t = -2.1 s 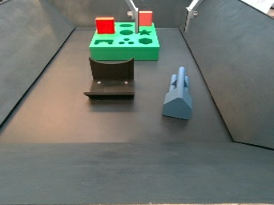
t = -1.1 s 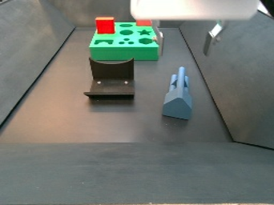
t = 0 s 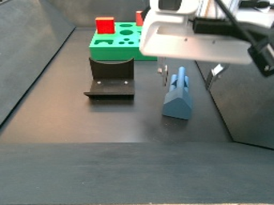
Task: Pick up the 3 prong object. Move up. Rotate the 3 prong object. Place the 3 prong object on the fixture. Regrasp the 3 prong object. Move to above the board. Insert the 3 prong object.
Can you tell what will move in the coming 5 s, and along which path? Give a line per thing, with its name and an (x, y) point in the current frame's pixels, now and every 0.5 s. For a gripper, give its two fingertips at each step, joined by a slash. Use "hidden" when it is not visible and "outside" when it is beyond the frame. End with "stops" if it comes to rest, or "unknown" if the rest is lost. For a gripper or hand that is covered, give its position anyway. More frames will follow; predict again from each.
blue three-prong object: (178, 96) (178, 96) (180, 96) (181, 96) (182, 96) (181, 93) (182, 83) (183, 69) (183, 54) (188, 55) (193, 57)
gripper: (166, 84)/(203, 88) (165, 89)/(202, 95) (162, 102)/(197, 108) (171, 109)/(186, 112) (172, 109)/(187, 112) (171, 109)/(186, 111) (173, 97)/(189, 99) (166, 71)/(183, 73) (167, 67)/(183, 71) (169, 66)/(182, 73) (171, 65)/(180, 73)

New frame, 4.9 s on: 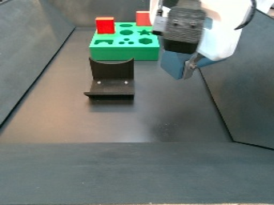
blue three-prong object: (191, 56) (199, 61) (203, 64) (203, 68) (198, 72) (192, 75) (185, 75) (181, 91) (176, 105) (175, 108) (175, 108)
gripper: (170, 65)/(180, 73) (173, 65)/(178, 74) (175, 65)/(175, 73) (178, 66)/(172, 73) (180, 67)/(169, 72) (182, 68)/(168, 70) (183, 69)/(167, 69) (181, 82)/(166, 81) (177, 97)/(164, 97) (186, 91)/(155, 90) (191, 73)/(156, 72)

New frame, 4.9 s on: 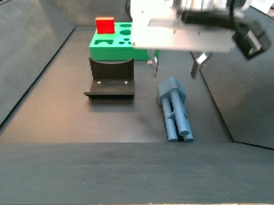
gripper: (190, 77)/(156, 76) (194, 62)/(160, 63) (190, 62)/(162, 70) (185, 60)/(167, 73) (179, 58)/(174, 75) (173, 57)/(180, 76) (167, 58)/(187, 76) (163, 59)/(192, 74) (159, 61)/(194, 71) (158, 64)/(195, 68) (158, 69)/(194, 71)

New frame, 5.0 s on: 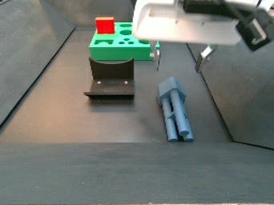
blue three-prong object: (175, 108) (175, 108) (175, 108) (176, 101) (179, 87) (184, 67) (190, 39) (168, 27) (150, 23) (132, 20) (117, 23)
gripper: (158, 69)/(194, 71) (157, 86)/(189, 88) (155, 98)/(186, 100) (164, 93)/(178, 94) (166, 80)/(181, 81) (168, 60)/(185, 61) (173, 36)/(191, 37) (154, 27)/(170, 28) (137, 23)/(153, 25) (125, 22)/(140, 23) (110, 16)/(125, 17)

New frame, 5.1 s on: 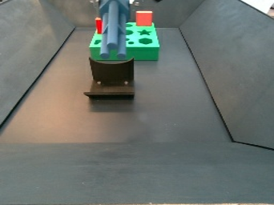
blue three-prong object: (113, 24) (112, 28) (114, 30) (115, 46) (115, 56) (114, 58) (113, 61) stops
gripper: (107, 15)/(123, 17) (104, 13)/(120, 14) (105, 11)/(120, 11) (107, 25)/(121, 25) (107, 45)/(121, 45) (107, 46)/(120, 46) (97, 39)/(127, 39) (93, 12)/(126, 11) outside outside outside

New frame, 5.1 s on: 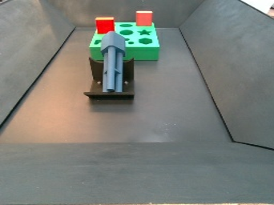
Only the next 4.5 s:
blue three-prong object: (113, 61) (113, 61) (113, 61) (113, 61) (113, 61) (113, 61) (113, 61) (111, 53) (104, 33) (98, 12)
gripper: outside outside outside outside outside (94, 22)/(128, 19) (96, 45)/(127, 43) (105, 55)/(118, 54) (97, 32)/(112, 31) (91, 4)/(107, 4)

